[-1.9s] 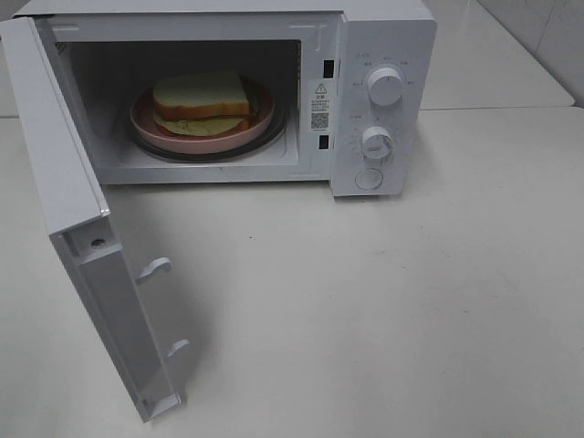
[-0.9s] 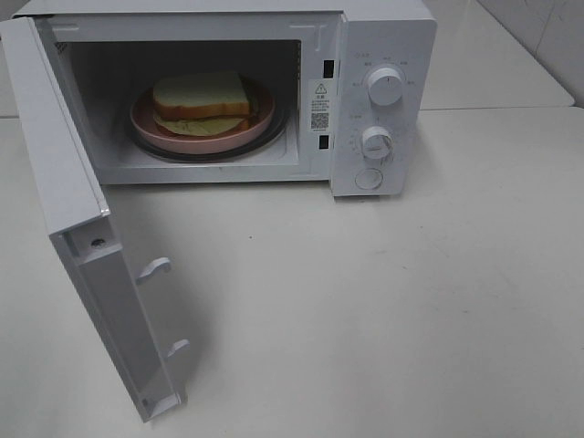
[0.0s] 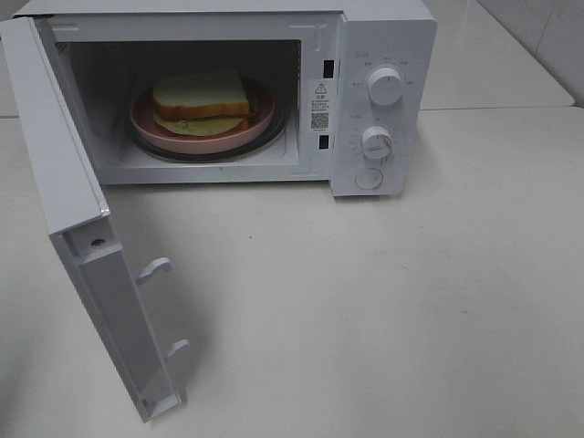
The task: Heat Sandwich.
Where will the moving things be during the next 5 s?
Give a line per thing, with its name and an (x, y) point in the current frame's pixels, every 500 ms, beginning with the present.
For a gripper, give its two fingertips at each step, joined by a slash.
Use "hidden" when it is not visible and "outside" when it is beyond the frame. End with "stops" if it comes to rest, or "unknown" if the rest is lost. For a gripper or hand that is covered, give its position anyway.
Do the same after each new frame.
white microwave door: (84, 201) (84, 201) (84, 201) (84, 201) (115, 191) (168, 150) (184, 124) (187, 112) stops
left gripper: outside outside outside outside (57, 130)/(61, 140) (116, 117)/(120, 125) (193, 95)/(198, 103) (260, 81)/(265, 89) (297, 81)/(304, 88) (299, 82)/(305, 89) (284, 99)/(290, 106)

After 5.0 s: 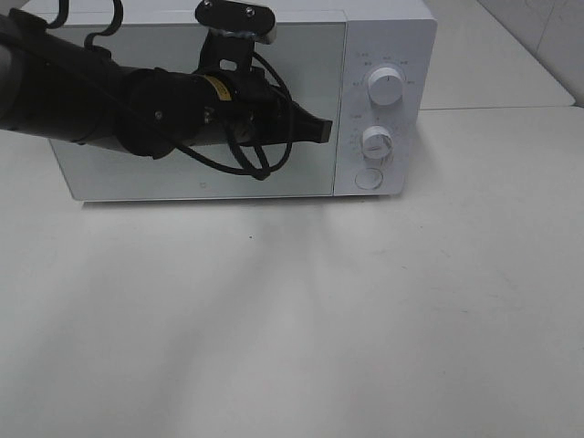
left gripper: (284, 99)/(290, 106) (263, 183)/(262, 191) (246, 249)/(240, 258) outside outside outside outside outside outside outside outside

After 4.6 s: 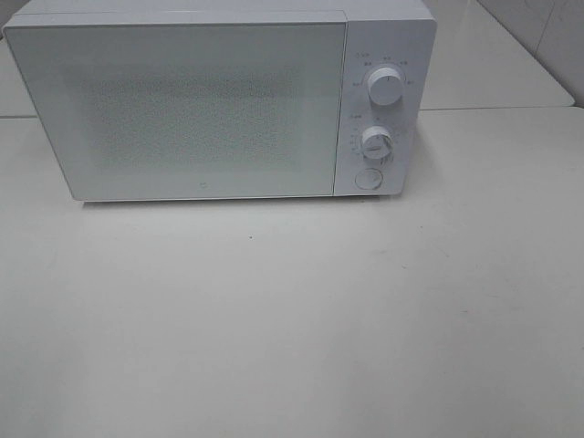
right gripper: outside outside outside outside outside outside (513, 117)/(518, 105) (475, 135)/(481, 124) (438, 153)/(445, 143) (386, 157)/(393, 151) (363, 159)/(378, 160)

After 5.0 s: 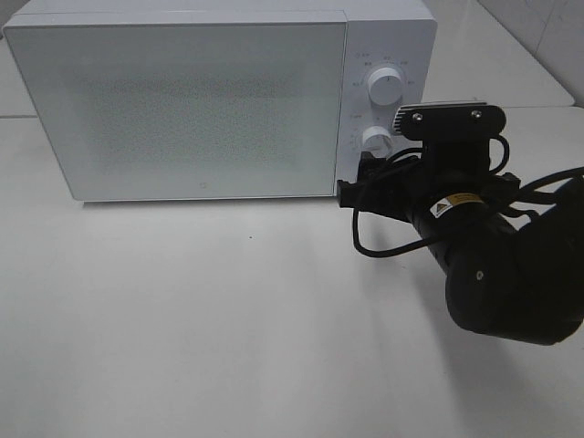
right gripper: (363, 159)/(378, 160) (355, 149)/(389, 149) (350, 141)/(394, 141) (356, 142)/(395, 142) (360, 143)/(391, 142) (360, 142)/(391, 142) (363, 135)/(388, 149) (370, 130)/(382, 155) (376, 127)/(376, 157) stops

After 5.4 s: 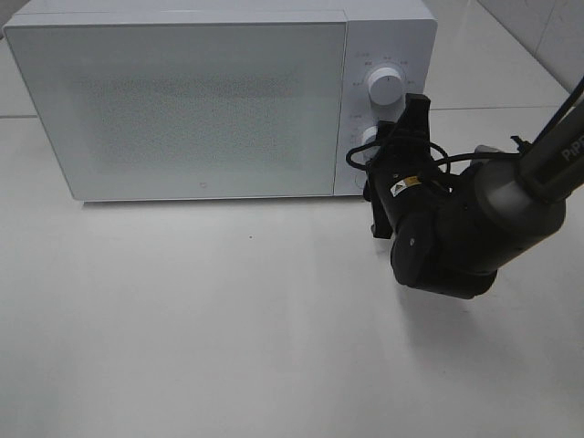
right gripper: (385, 126)/(377, 163) (400, 106)/(391, 170) (373, 132)/(392, 175) (382, 181)/(398, 171) (403, 222)/(414, 183) (478, 237)/(471, 218) (573, 259)/(561, 233) outside outside outside outside

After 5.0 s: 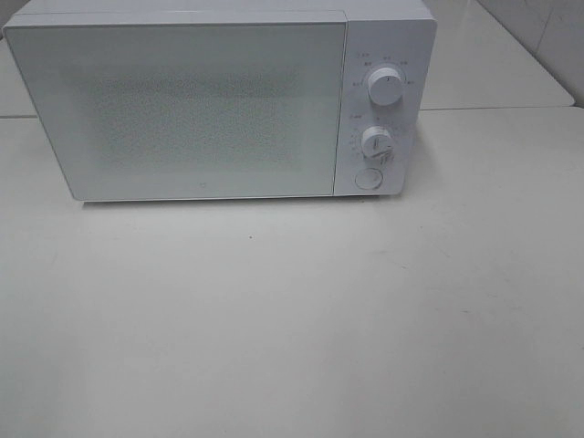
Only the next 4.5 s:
right gripper: outside outside outside outside (533, 99)/(537, 83) (498, 120)/(502, 105) (468, 157)/(473, 145) (412, 180)/(418, 170) (378, 202)/(384, 195) (375, 203)/(381, 196)

